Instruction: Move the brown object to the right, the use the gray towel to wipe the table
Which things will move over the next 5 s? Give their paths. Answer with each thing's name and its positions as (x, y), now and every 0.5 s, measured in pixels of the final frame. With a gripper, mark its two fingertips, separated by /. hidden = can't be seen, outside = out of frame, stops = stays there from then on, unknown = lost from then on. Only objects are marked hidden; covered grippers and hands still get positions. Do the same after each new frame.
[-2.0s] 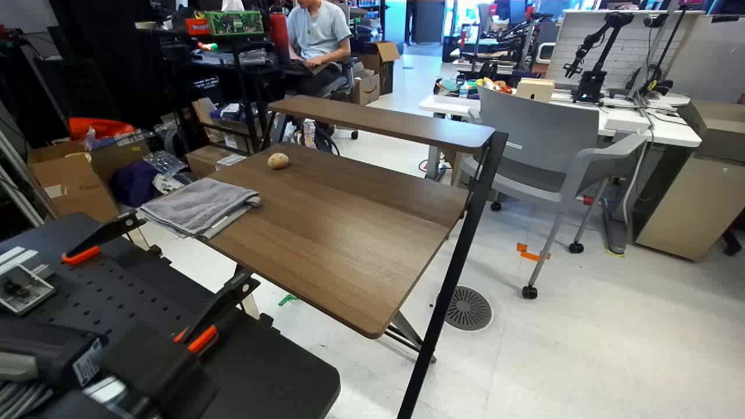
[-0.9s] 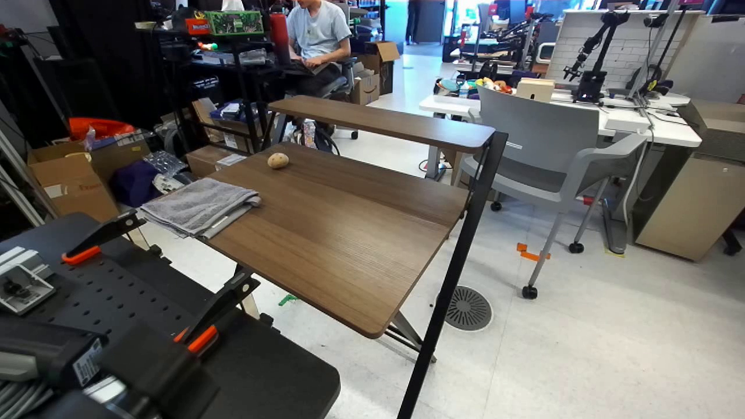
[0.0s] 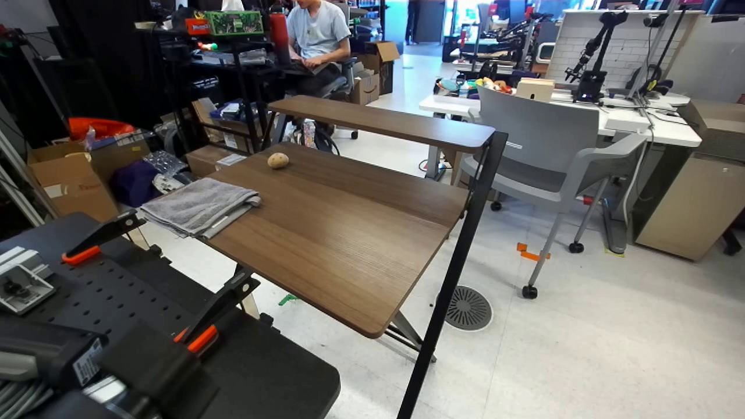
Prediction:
gripper: outside outside outside (285, 59)/(272, 39) (291, 89)/(280, 71) (285, 109)/(275, 91) (282, 139)/(272, 124) (287, 165)/(277, 149) (284, 164)/(275, 147) (280, 164)/(272, 146) (282, 159)/(279, 152)

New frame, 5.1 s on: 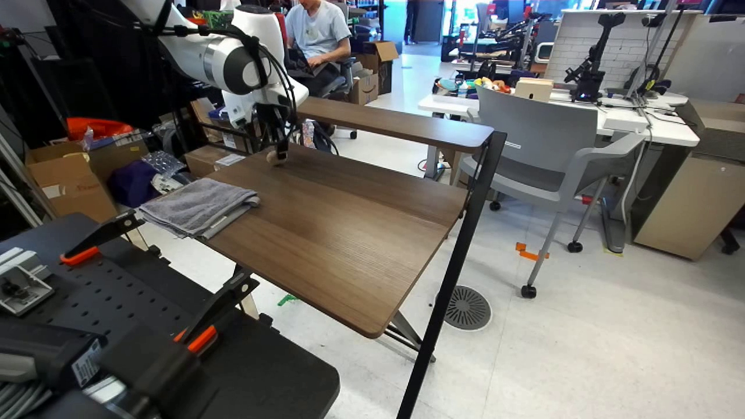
brown potato: (277, 157) (292, 145) (377, 125) (418, 178) (404, 205) (398, 205) stops
folded gray towel: (199, 207) (199, 207) (199, 207) (199, 207) (199, 207) (199, 207) (199, 207) (199, 207) (199, 207) (198, 207) (177, 206)
gripper: (282, 158)/(279, 152) (295, 143)/(295, 142) (380, 121)/(380, 120) (424, 171)/(424, 171) (412, 205)/(412, 205) (386, 184)/(385, 174) (330, 125)/(326, 108) (251, 127)/(252, 120) (228, 177)/(222, 170) (224, 221)/(208, 206) (192, 211)/(168, 193)

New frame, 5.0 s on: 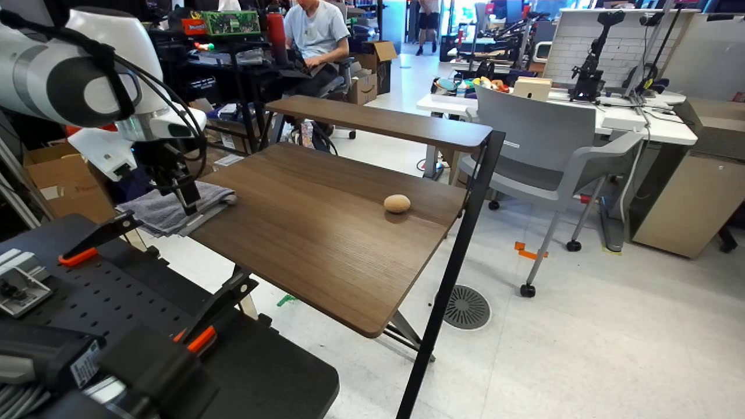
gripper: (192, 211)/(168, 193) (191, 176)/(166, 159) (213, 203)/(191, 187) (222, 213)/(202, 196) (315, 165)/(298, 151) (289, 150)/(274, 139) (225, 166)/(209, 160) (189, 202)/(172, 194) (184, 215)/(165, 195) (178, 205)/(158, 183) (178, 205)/(158, 183)

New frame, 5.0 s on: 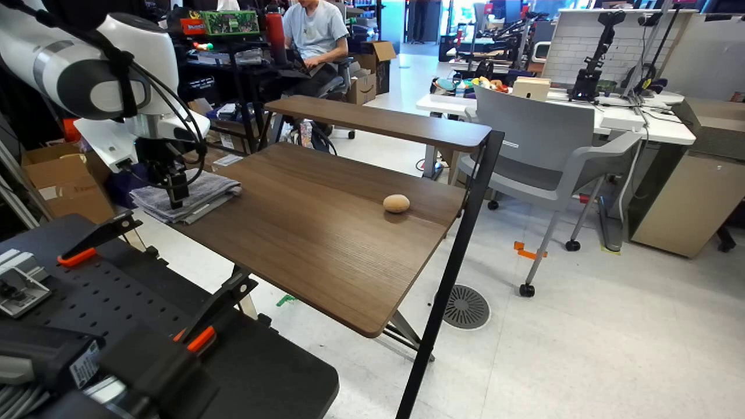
folded gray towel: (186, 197) (186, 197) (193, 195) (227, 192) (298, 190) (311, 182) (278, 173) (280, 175) (281, 195) (238, 217) (214, 229)
gripper: (178, 205)/(158, 183) (195, 185)/(175, 164) (212, 210)/(197, 191) (241, 208)/(231, 189) (317, 207)/(310, 185) (327, 200)/(323, 177) (277, 185)/(270, 163) (291, 187)/(283, 164) (307, 210)/(297, 189) (251, 231)/(235, 210) (235, 239)/(213, 223)

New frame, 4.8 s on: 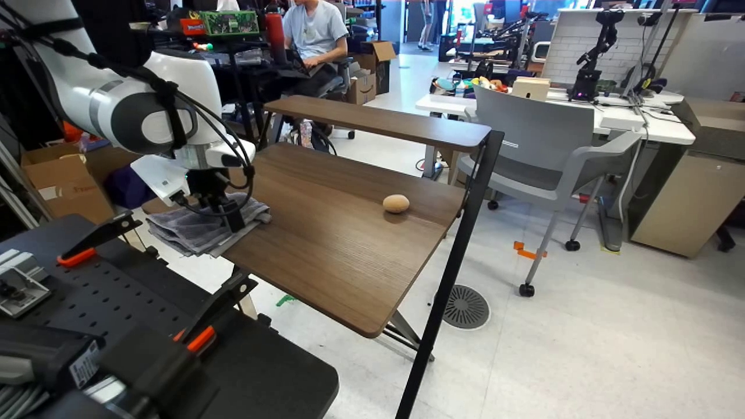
folded gray towel: (207, 226) (234, 236) (291, 253) (327, 258) (292, 232) (231, 215) (251, 198) (285, 186) (316, 177) (296, 169) (297, 168)
gripper: (232, 237)/(211, 218) (257, 247)/(239, 231) (313, 268)/(300, 246) (340, 275)/(333, 248) (312, 249)/(306, 223) (240, 226)/(228, 203) (258, 207)/(245, 184) (335, 192)/(325, 166) (339, 178)/(330, 152) (302, 171)/(290, 147) (307, 171)/(293, 149)

